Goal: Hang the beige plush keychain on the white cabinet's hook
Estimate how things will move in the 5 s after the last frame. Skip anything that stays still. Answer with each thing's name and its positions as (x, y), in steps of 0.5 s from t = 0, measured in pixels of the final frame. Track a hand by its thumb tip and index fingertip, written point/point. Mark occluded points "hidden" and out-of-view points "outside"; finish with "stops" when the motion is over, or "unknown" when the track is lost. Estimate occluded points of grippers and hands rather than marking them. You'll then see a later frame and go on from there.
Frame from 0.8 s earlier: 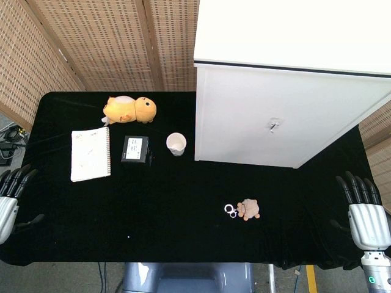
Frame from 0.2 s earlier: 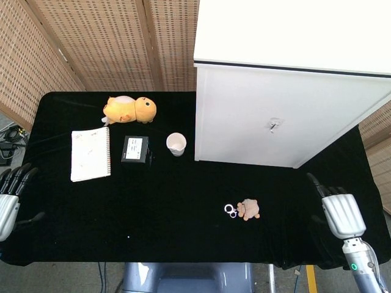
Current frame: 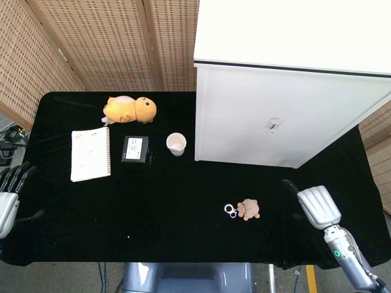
beige plush keychain: (246, 209) (246, 209) (246, 209) (246, 209) (246, 209) (246, 209) (245, 209) (243, 209) (229, 209) (232, 200) (254, 179)
left robot hand: (43, 212)/(36, 167) (44, 211)/(37, 165) (44, 211)/(37, 165) (43, 209)/(36, 164) (43, 209)/(36, 164) (43, 209)/(35, 164) (43, 209)/(35, 164) (43, 209)/(36, 164) (44, 210)/(37, 164) (46, 211)/(40, 165) (48, 211)/(44, 166)
right robot hand: (294, 215)/(283, 181) (251, 207)/(244, 195) (229, 209)/(221, 200) (226, 209)/(220, 201) (226, 210)/(221, 203) (227, 210)/(223, 205) (226, 210)/(224, 206) (222, 211)/(221, 207) (215, 203)/(213, 198) (227, 190)/(226, 185) (260, 167)/(258, 162)

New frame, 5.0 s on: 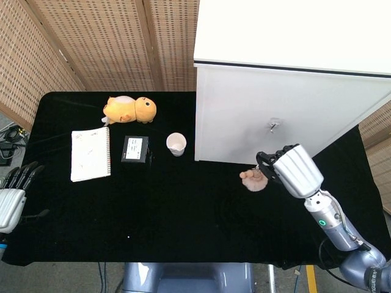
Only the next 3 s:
beige plush keychain: (254, 179) (262, 160) (266, 150) (266, 150) (266, 148) (263, 147) (262, 147)
right robot hand: (260, 167)/(258, 162) (269, 150)/(267, 144) (273, 138)/(269, 130) (271, 134)/(267, 127) (271, 133)/(267, 125) (269, 132)/(265, 123) (269, 132)/(265, 123)

